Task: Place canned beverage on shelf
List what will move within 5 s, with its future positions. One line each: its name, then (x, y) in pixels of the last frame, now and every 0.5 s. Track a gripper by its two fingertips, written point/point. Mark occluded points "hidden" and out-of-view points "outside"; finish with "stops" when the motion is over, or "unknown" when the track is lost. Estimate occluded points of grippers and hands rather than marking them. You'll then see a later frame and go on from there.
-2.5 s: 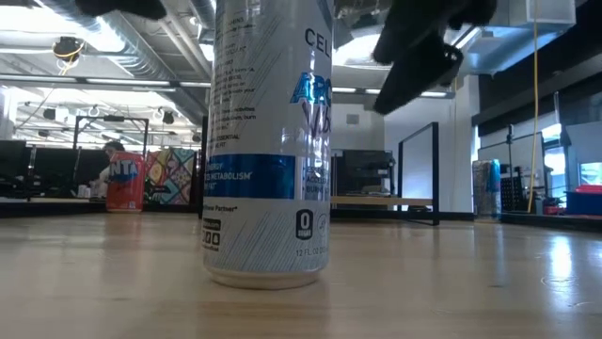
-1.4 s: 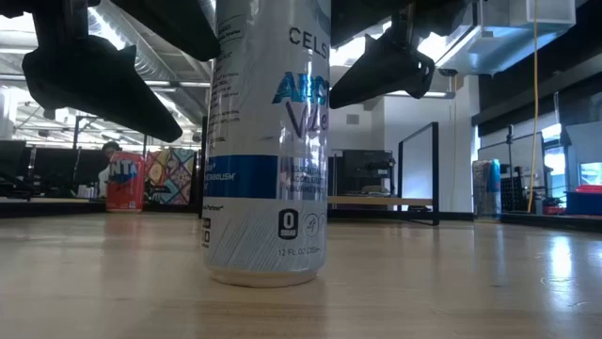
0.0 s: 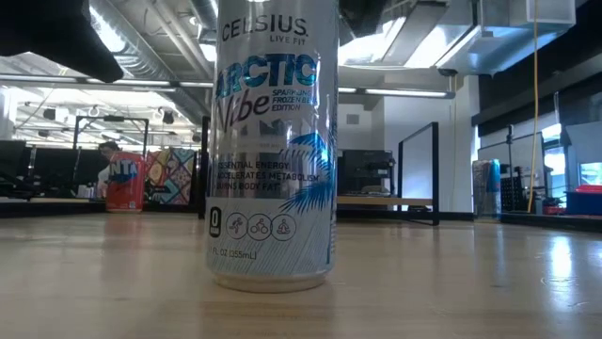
white Celsius Arctic Vibe can: (274, 133) (273, 133) (273, 133) (273, 134) (273, 134) (274, 126) (278, 85) (278, 47) (291, 73) (292, 107) (285, 137)
robot's left gripper: (116, 77)/outside (109, 76)/outside (103, 81)/outside (94, 83)/outside (99, 85)/outside (105, 88)/outside outside outside outside (148, 1)/outside (152, 4)/outside
robot's right gripper: outside outside outside outside outside outside/(253, 61) outside/(254, 16) (262, 0)/(275, 26) (279, 31)/(290, 45) (275, 82)/(284, 92) (266, 116)/(274, 123)

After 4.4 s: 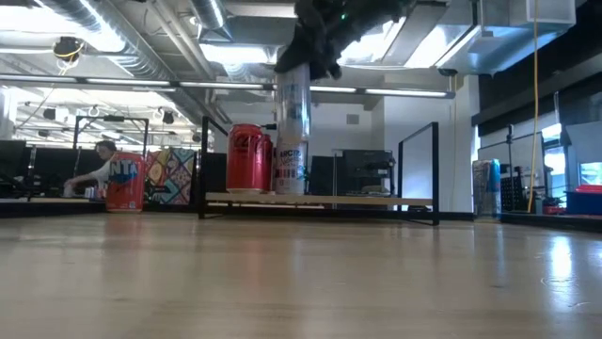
white Celsius Arctic Vibe can: (293, 97) (286, 132) (285, 147) (288, 151) stops
robot's left gripper: outside (152, 3)/outside (153, 4)/outside (153, 4)/outside (154, 4)/outside (157, 4)/outside (174, 31)/(190, 20) (191, 71)/(209, 62) (202, 93)/(216, 87) stops
robot's right gripper: (277, 73)/(286, 84) (269, 110)/(277, 117) (270, 121)/(279, 126) (265, 130)/(277, 136) (273, 113)/(287, 123) (312, 82)/(323, 94) (396, 87)/(414, 88) (449, 107)/(474, 104) (455, 131)/(481, 125) (469, 153)/(490, 144) (471, 165)/(491, 155)

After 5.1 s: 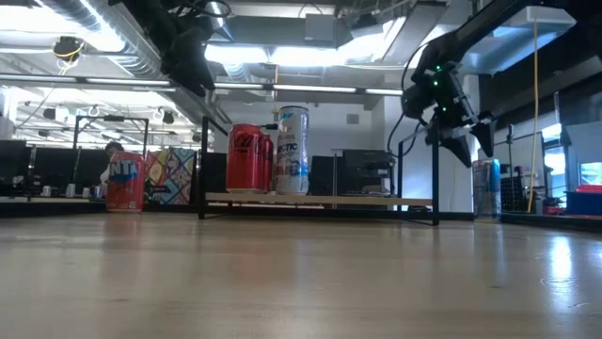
robot's right gripper: (470, 167)/(489, 157) (462, 171)/(481, 163) (449, 163)/(469, 160) (464, 162)/(483, 155) (469, 165)/(487, 154) (470, 165)/(488, 154) (471, 165)/(488, 155) (445, 137)/(466, 135) (464, 142)/(466, 142) (478, 155)/(478, 155) (478, 159)/(479, 159)

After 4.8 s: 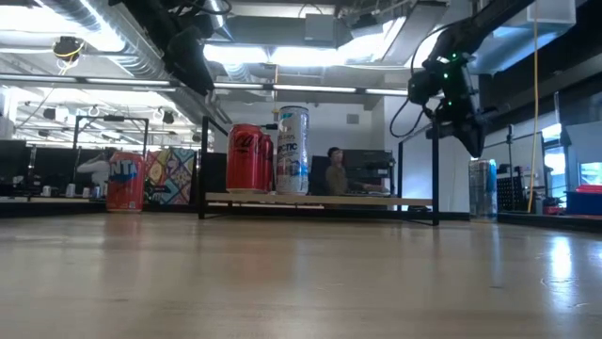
blue and silver Red Bull can: (483, 191) (483, 191) (483, 190) (483, 191) (483, 191) (480, 191) (468, 186) (469, 163) (474, 132) (458, 126) (427, 152)
robot's left gripper: (207, 95)/(213, 90) (207, 95)/(213, 90) (207, 95)/(213, 90) (207, 95)/(213, 90) (209, 94)/(214, 88) (209, 94)/(215, 87) (210, 93)/(215, 87) (212, 93)/(217, 86) (221, 85)/(227, 72) (223, 66)/(232, 40) (222, 57)/(234, 27)
robot's right gripper: (477, 157)/(477, 157) (477, 162)/(477, 161) (474, 164)/(475, 164) (468, 149)/(474, 147) (454, 158)/(485, 148) (465, 187)/(495, 173) (464, 186)/(481, 180) (466, 154)/(483, 150) (471, 122)/(484, 121) (480, 113)/(485, 118) (432, 153)/(441, 159)

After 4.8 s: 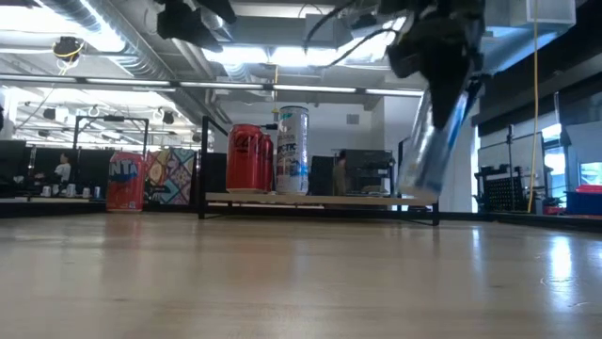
blue and silver Red Bull can: (434, 144) (418, 164) (407, 175) (406, 175) (406, 175) (403, 175) (387, 174) (380, 172) (374, 171) (372, 170) (378, 171)
robot's left gripper: (222, 53)/(234, 24) (226, 67)/(236, 39) (232, 72)/(244, 44) (292, 58)/(311, 17) (354, 107)/(387, 72) (348, 145)/(385, 125) (325, 161)/(360, 153) (298, 144)/(327, 138) (316, 159)/(350, 151) (308, 154)/(337, 151) (309, 144)/(336, 139)
robot's right gripper: (437, 132)/(445, 140) (425, 160)/(436, 167) (397, 143)/(412, 156) (427, 58)/(435, 78) (438, 126)/(451, 145) (402, 147)/(421, 166) (404, 153)/(420, 174) (416, 154)/(426, 177) (381, 142)/(394, 166) (391, 145)/(400, 172) (421, 160)/(428, 179)

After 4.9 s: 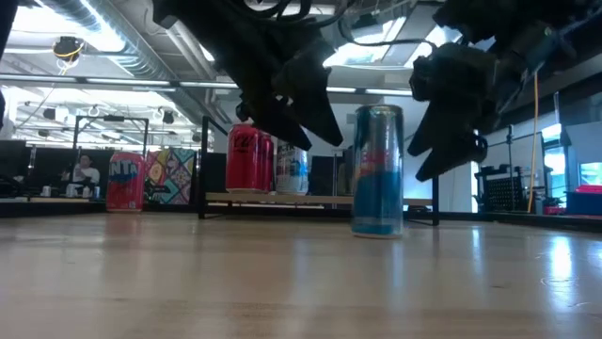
blue and silver Red Bull can: (378, 171) (379, 171) (380, 171) (380, 171) (381, 171) (381, 171) (381, 171) (379, 161) (357, 110) (339, 113) (334, 148)
robot's left gripper: (310, 148)/(338, 144) (295, 90)/(316, 72) (310, 164)/(337, 165) (323, 163)/(350, 158) (310, 120)/(330, 112) (277, 98)/(292, 83) (275, 99)/(288, 85) (269, 81)/(279, 65) (210, 27)/(213, 1) (189, 30)/(193, 11) (187, 39)/(196, 24)
robot's right gripper: (407, 156)/(416, 179) (401, 79)/(405, 110) (419, 127)/(425, 154) (404, 138)/(414, 157) (419, 104)/(421, 130) (379, 50)/(379, 84) (367, 115)/(370, 132) (367, 138)/(368, 147) (333, 63)/(337, 75) (335, 96)/(340, 102) (325, 130)/(327, 134)

